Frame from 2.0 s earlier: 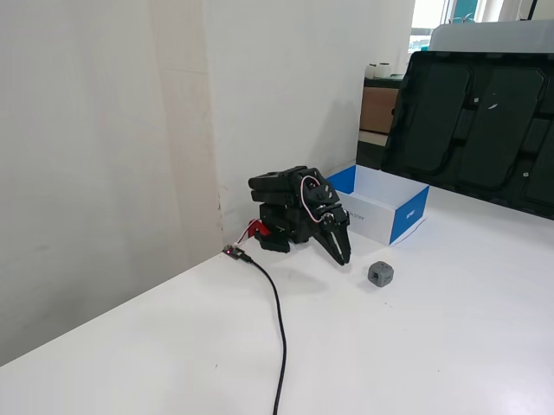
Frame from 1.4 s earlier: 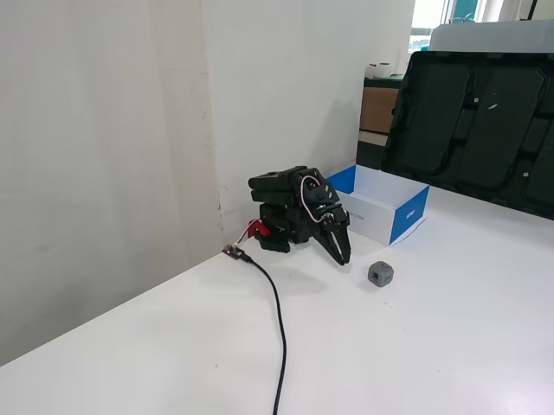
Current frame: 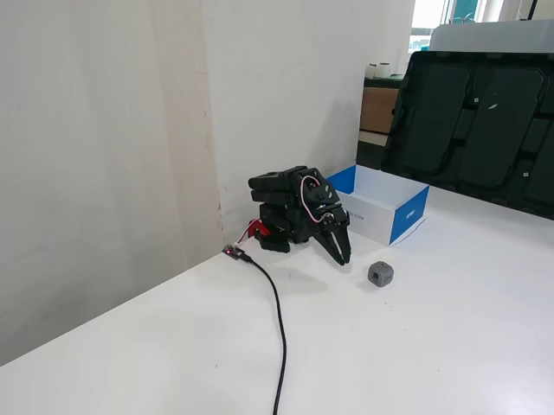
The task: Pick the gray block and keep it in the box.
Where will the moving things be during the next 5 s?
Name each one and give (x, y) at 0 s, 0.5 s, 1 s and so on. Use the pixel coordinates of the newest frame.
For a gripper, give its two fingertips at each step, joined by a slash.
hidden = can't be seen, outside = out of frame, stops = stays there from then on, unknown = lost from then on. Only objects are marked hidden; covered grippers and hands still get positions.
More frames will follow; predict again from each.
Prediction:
gripper: (348, 262)/(348, 262) (350, 262)/(350, 262) (351, 253)/(351, 253) (356, 243)/(356, 243) (363, 242)/(363, 242) (370, 249)/(379, 252) (374, 254)/(392, 262) (376, 261)/(393, 273) (378, 269)/(395, 282) (377, 273)/(393, 285) (377, 273)/(385, 280)

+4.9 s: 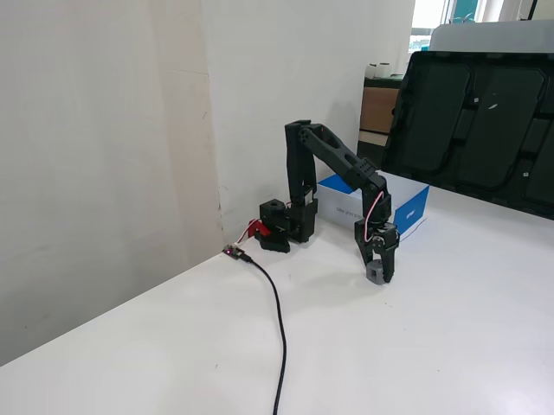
gray block: (377, 272) (390, 265) (414, 225) (409, 173) (383, 165) (383, 191) (383, 207) hidden hidden hidden hidden
gripper: (377, 273)/(385, 280) (387, 269)/(396, 275) (411, 232)/(424, 233) (408, 184)/(420, 179) (380, 173)/(390, 168) (372, 176)/(381, 170) (369, 180)/(375, 175) (377, 193)/(378, 193) (383, 222)/(383, 222) (368, 247)/(368, 247) (366, 249)/(366, 249)

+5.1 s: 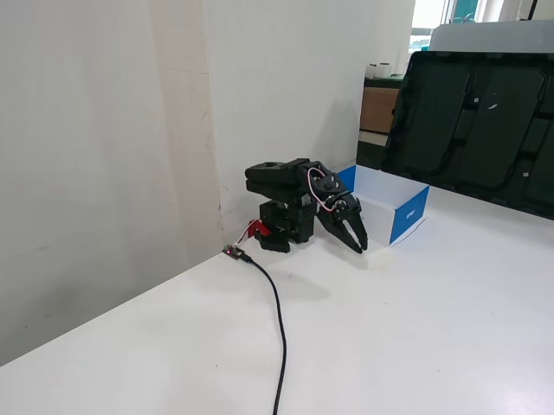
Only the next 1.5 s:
gripper: (366, 249)/(366, 249) (358, 257)/(358, 257) stops

